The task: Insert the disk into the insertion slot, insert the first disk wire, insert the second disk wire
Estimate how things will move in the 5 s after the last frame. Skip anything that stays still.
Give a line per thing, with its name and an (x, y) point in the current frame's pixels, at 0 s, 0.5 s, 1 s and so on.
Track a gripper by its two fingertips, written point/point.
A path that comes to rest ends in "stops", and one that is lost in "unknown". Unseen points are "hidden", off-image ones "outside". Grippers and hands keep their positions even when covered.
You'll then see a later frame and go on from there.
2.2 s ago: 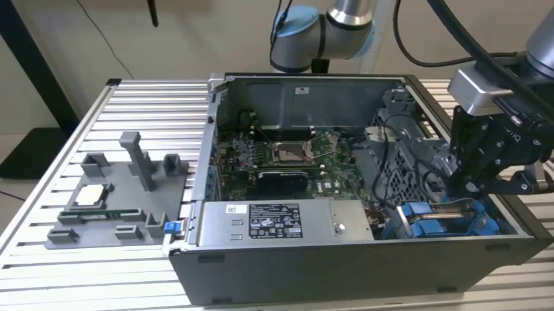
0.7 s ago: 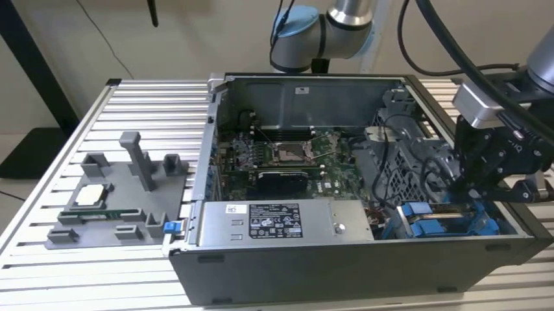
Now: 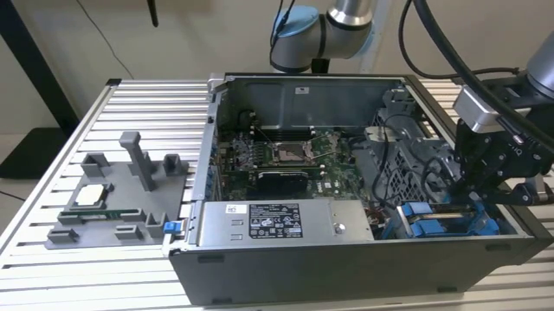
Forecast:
gripper: (460, 197)/(460, 197) (459, 198)/(459, 198) (459, 198)/(459, 198) (459, 198)/(459, 198) (458, 199)/(458, 199) (458, 200)/(458, 200) (457, 201)/(457, 201) (456, 203)/(456, 203) (448, 169)/(482, 222) (452, 163)/(488, 216) (455, 158)/(493, 211)

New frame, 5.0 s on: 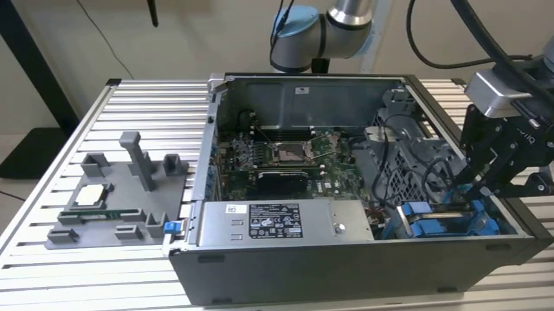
gripper: (455, 158)/(493, 211) (456, 157)/(494, 210) (457, 157)/(494, 210) (460, 156)/(499, 209) (465, 155)/(504, 208) (471, 155)/(512, 208) (476, 156)/(516, 208) stops

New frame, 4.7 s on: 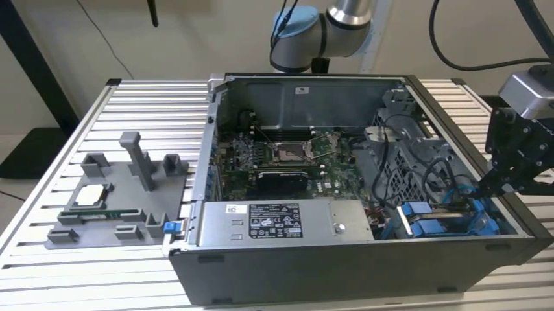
gripper: (477, 158)/(517, 211) (476, 158)/(516, 211) (475, 158)/(515, 211) (473, 158)/(512, 211) (473, 158)/(510, 211) (483, 188)/(483, 188) (483, 188)/(483, 188) (483, 187)/(483, 187) (483, 181)/(483, 181) (479, 176)/(479, 176) (472, 172)/(472, 172)

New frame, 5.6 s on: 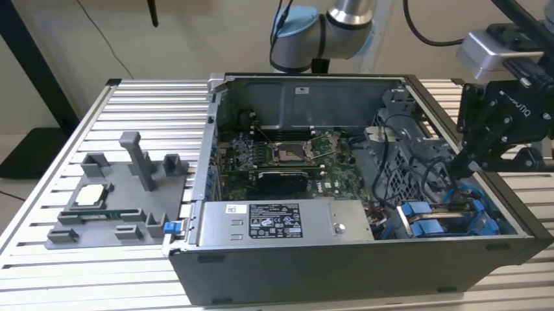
gripper: (458, 171)/(458, 171) (449, 171)/(449, 171) (446, 175)/(446, 175) (446, 179)/(446, 179) (450, 182)/(450, 182) (450, 183)/(450, 183) (450, 185)/(450, 185) (448, 187)/(448, 187) stops

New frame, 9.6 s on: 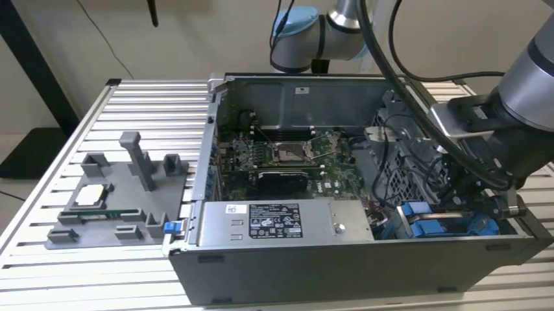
gripper: (447, 199)/(447, 199) (446, 201)/(446, 201) (441, 164)/(470, 220) (447, 155)/(478, 212) (451, 150)/(483, 207) (451, 149)/(485, 207) (456, 143)/(492, 201) (459, 138)/(496, 197) stops

